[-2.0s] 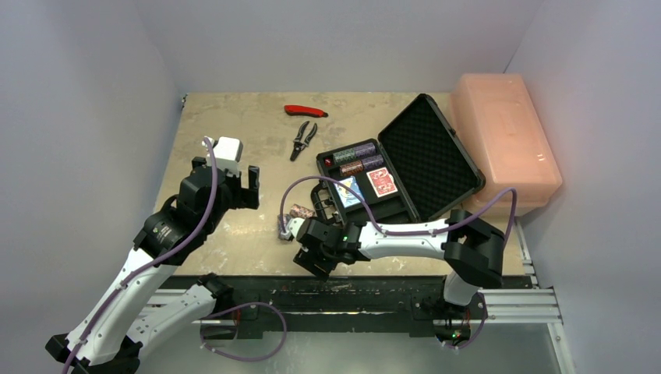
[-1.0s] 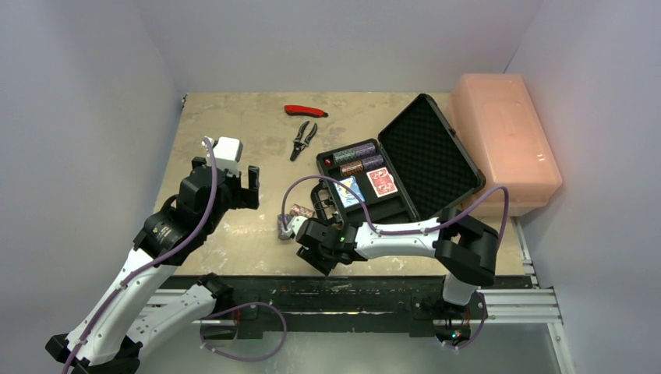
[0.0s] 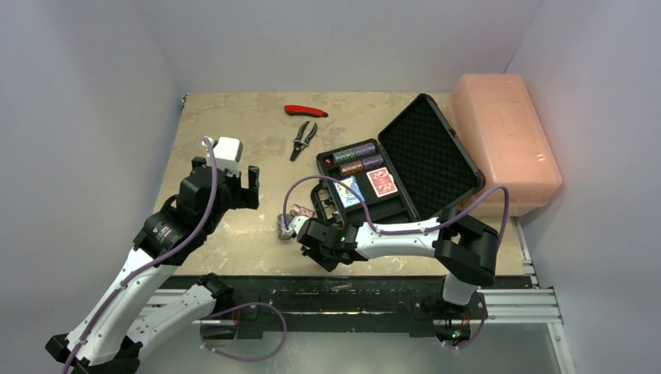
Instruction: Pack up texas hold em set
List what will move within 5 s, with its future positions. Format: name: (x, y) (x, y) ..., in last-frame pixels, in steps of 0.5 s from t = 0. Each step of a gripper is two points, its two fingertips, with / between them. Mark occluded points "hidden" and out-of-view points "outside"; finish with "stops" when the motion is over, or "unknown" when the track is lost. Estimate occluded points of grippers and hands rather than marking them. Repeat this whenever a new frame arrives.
robot's right gripper: (324, 263)/(326, 260) (323, 263)/(325, 260) (320, 248)/(322, 245) (321, 232)/(324, 230) (329, 217)/(332, 216) (335, 192)/(338, 192) (330, 170)/(334, 170) (334, 161)/(337, 161) stops

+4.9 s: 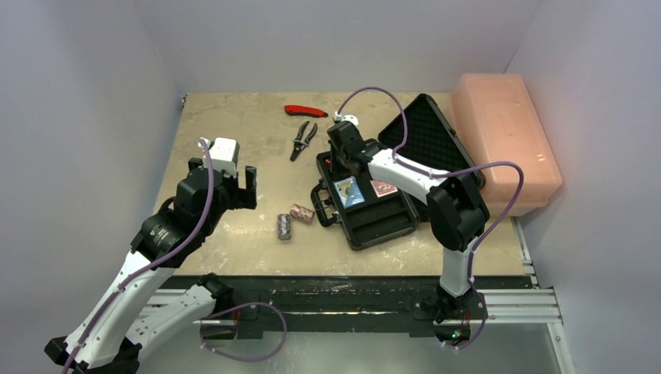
robot's left gripper: (223, 177)/(255, 182) (223, 177)/(255, 182) (223, 177)/(255, 183) (223, 177)/(255, 182) (228, 180)/(260, 186) (242, 203)/(273, 205) (254, 218)/(284, 219) (265, 222)/(290, 222) (272, 233)/(294, 235) (276, 233)/(293, 235) (280, 234)/(290, 234)
robot's right gripper: (334, 165)/(337, 165) (332, 164)/(337, 164) (331, 164)/(339, 164) (335, 154)/(347, 154) (359, 167)/(383, 167) (364, 176)/(394, 177) (365, 183)/(394, 183) stops

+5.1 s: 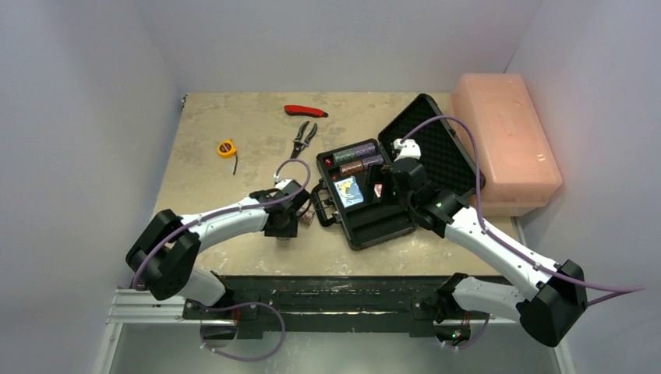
blue-grey poker chip stack: hidden hidden hidden hidden (292, 190) (296, 195) (304, 197) stops
red-brown poker chip stack: (302, 215) (301, 218) (297, 224) (291, 235) (285, 246) (275, 265) (270, 282) stops
robot's left gripper: (280, 234)/(290, 234) (280, 227)/(291, 228) (281, 220)/(292, 222) (280, 203)/(290, 208) (284, 197)/(294, 205) (291, 202)/(298, 210) (302, 205)/(307, 214) (303, 207)/(307, 217) (302, 206)/(306, 215) (300, 205)/(304, 214) (292, 191)/(305, 214)
robot's right gripper: (364, 187)/(392, 187) (357, 187)/(384, 186) (353, 186)/(378, 182) (352, 188)/(371, 177) (344, 195)/(358, 179) (335, 204)/(343, 185) (322, 206)/(326, 187) (311, 204)/(313, 187) (302, 202)/(303, 192) (299, 201)/(300, 192) (302, 199)/(306, 192)

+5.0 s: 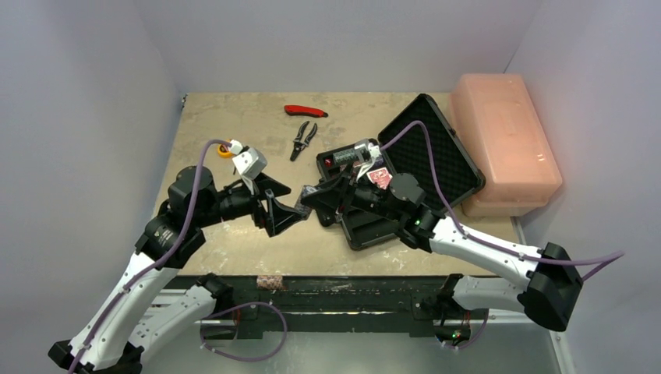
blue-grey poker chip stack: (306, 200) (329, 194) (368, 194) (380, 199) (383, 202) (386, 204) stops
robot's left gripper: (292, 191)/(305, 214) (283, 185)/(300, 207) (270, 183)/(294, 196) (251, 214)/(281, 216) (246, 235)/(277, 234) (247, 252)/(278, 249) (250, 259)/(280, 255) (252, 266)/(282, 261) (258, 280)/(286, 277) (261, 286)/(282, 284) (264, 281)/(286, 279)
robot's right gripper: (303, 198)/(307, 192) (332, 181)/(342, 183) (368, 183)/(378, 191) (383, 188)/(391, 198) (386, 193)/(394, 203) (390, 196)/(398, 206) (387, 187)/(402, 209) (388, 185)/(406, 209) (388, 185)/(407, 208) (388, 185)/(407, 207) (391, 181)/(411, 204)

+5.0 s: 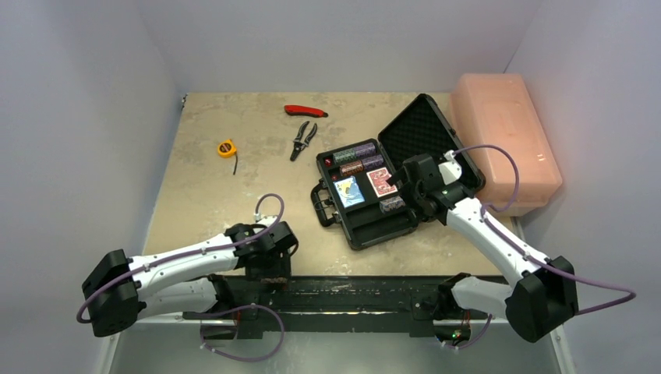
red-brown poker chip stack: (274, 277) (297, 254) (340, 229) (358, 216) (363, 211) stops
robot's left gripper: (265, 279)/(286, 277) (289, 257)/(310, 254) (332, 232)/(352, 228) (351, 219)/(371, 213) (355, 212)/(375, 206) (355, 213)/(375, 206) (354, 214)/(381, 203) (351, 208)/(378, 199) (326, 197)/(354, 192) (269, 183)/(301, 187) (244, 191)/(274, 200)
robot's right gripper: (392, 181)/(411, 203) (402, 173)/(422, 197) (422, 164)/(440, 190) (431, 164)/(448, 191) (434, 164)/(451, 191) (434, 164)/(451, 191) (433, 164)/(451, 191) (426, 153)/(449, 173) (419, 133)/(448, 146) (419, 109)/(445, 119) (447, 104)/(465, 114)

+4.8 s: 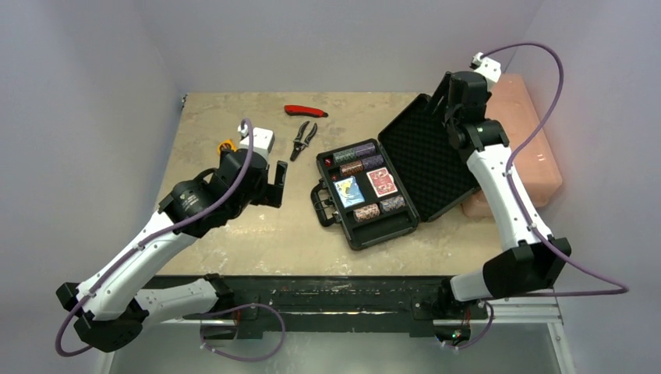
black poker case: (398, 174) (398, 174) (398, 174) (397, 174) (396, 173) (393, 173) (389, 173) (382, 176) (375, 182) (371, 187) (368, 191)
robot's left gripper: (247, 179)/(280, 187) (245, 188)/(276, 197) (244, 187)/(275, 196) (244, 187)/(274, 196) (243, 187)/(274, 196) (243, 187)/(273, 195) (242, 187)/(273, 195) (241, 186)/(272, 194) (239, 186)/(270, 193) (237, 185)/(269, 193) (253, 197)/(279, 201)
robot's right gripper: (436, 99)/(457, 109) (451, 118)/(466, 128) (450, 125)/(458, 131) (450, 126)/(454, 128) (445, 125)/(448, 127) (432, 124)/(435, 125) (410, 125)/(414, 126) (391, 128)/(400, 129) (366, 142)/(379, 140) (362, 146)/(374, 143) (353, 161)/(356, 160)

